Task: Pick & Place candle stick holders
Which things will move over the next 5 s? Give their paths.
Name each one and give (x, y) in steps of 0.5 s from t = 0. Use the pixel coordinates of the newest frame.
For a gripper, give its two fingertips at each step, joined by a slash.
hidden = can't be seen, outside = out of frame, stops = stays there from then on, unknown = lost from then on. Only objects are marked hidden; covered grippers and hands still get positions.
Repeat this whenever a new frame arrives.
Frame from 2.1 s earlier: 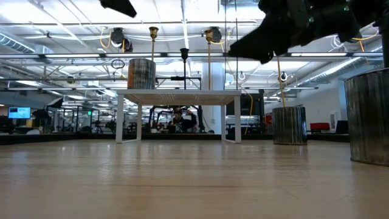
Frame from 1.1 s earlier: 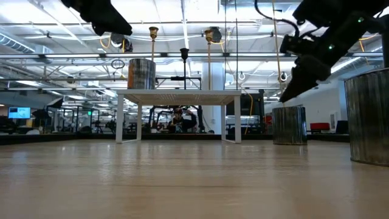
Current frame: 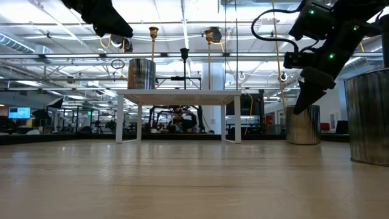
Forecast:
ribbed metal candle holder: (303, 125) (270, 103) (226, 74) (192, 57) (190, 68) (190, 72) (194, 75) (190, 74) (188, 74) (183, 74) (179, 75)
robot's right gripper: (294, 105)/(294, 105) (268, 80)/(268, 80) (231, 27)/(231, 27) (190, 45)/(190, 45) (191, 53)/(191, 53) (193, 58)/(193, 58) (190, 61)/(190, 62) (184, 54)/(184, 55) (200, 50)/(200, 53) (196, 71)/(198, 71) (202, 59)/(203, 61)

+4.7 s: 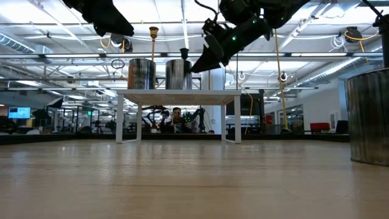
ribbed metal candle holder: (372, 117) (372, 117) hidden hidden hidden hidden hidden hidden hidden (360, 99) (291, 85)
robot's right gripper: (194, 69)/(196, 70) (208, 44)/(208, 47) (243, 28)/(240, 37) (310, 60)/(306, 71) outside outside outside outside outside outside (315, 84)/(315, 84)

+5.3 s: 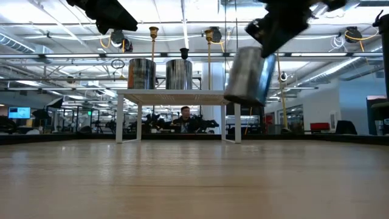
ribbed metal candle holder: (249, 76) (218, 57) (218, 71) (220, 71) (218, 59) (220, 69) (221, 71) (220, 71) (216, 74) stops
robot's right gripper: (267, 57)/(267, 57) (227, 39)/(227, 39) (227, 60)/(227, 60) (228, 58)/(228, 58) (225, 49)/(225, 49) (228, 55)/(228, 55) (231, 56)/(231, 56) (226, 56)/(226, 56) (220, 58)/(219, 58) (215, 54)/(213, 54) (219, 22)/(217, 24)

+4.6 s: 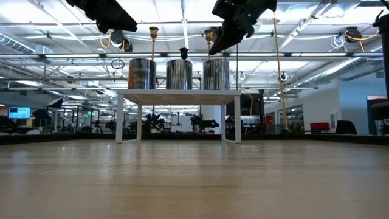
robot's left gripper: (136, 29)/(135, 26) (122, 24)/(122, 21) (105, 27)/(105, 24) (101, 46)/(101, 46) (96, 64)/(96, 63) (92, 72)/(92, 72) (95, 59)/(95, 59) (92, 56)/(92, 56) (94, 53)/(92, 52) stops
robot's right gripper: (213, 52)/(211, 52) (227, 17)/(226, 19) (262, 23)/(262, 23) (285, 45)/(285, 45) (294, 53)/(294, 53) (297, 67)/(297, 67) (297, 68)/(297, 68) (296, 74)/(295, 74) stops

